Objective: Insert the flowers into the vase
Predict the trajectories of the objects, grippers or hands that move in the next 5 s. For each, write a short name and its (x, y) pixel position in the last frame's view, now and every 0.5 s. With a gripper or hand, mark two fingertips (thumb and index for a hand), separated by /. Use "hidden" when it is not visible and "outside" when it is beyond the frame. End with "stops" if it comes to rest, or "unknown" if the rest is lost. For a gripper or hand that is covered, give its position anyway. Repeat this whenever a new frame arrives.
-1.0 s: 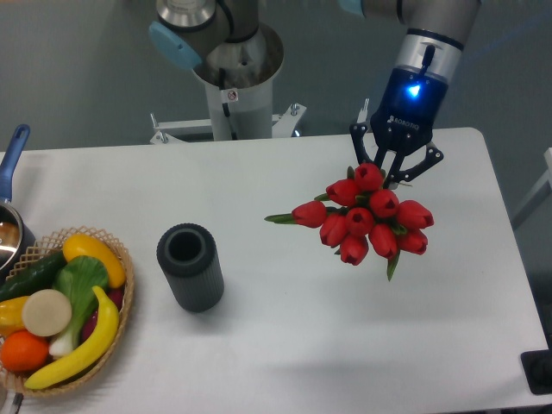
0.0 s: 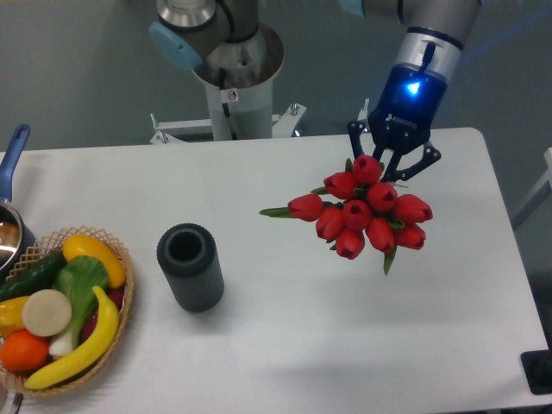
red tulip bouquet: (365, 209) (334, 200) (243, 175) (180, 147) (158, 143) (135, 140) (147, 164) (154, 186) (160, 207) (164, 219) (166, 228)
gripper: (377, 201)/(365, 197) (367, 206)/(355, 201) (276, 220)/(266, 212) (206, 194)/(199, 186) (165, 184)/(159, 175) (161, 190)/(155, 181) (171, 210)/(165, 201) (171, 221)/(164, 211) (174, 234)/(168, 224) (179, 245)/(173, 235) (180, 249)/(173, 239)

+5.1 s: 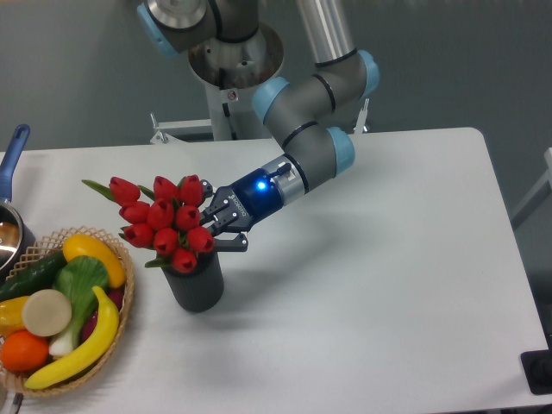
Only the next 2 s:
red tulip bouquet: (166, 230) (163, 237) (159, 243) (159, 243) (147, 262)
dark gray ribbed vase: (191, 267) (191, 267) (191, 267) (191, 267) (184, 282)
human hand: outside outside (184, 380)/(215, 336) (173, 305)/(223, 262) (171, 320)/(212, 278)
gripper: (180, 250)/(173, 239) (186, 256)/(171, 232) (202, 261)/(173, 218) (282, 240)/(243, 207) (398, 175)/(346, 161)

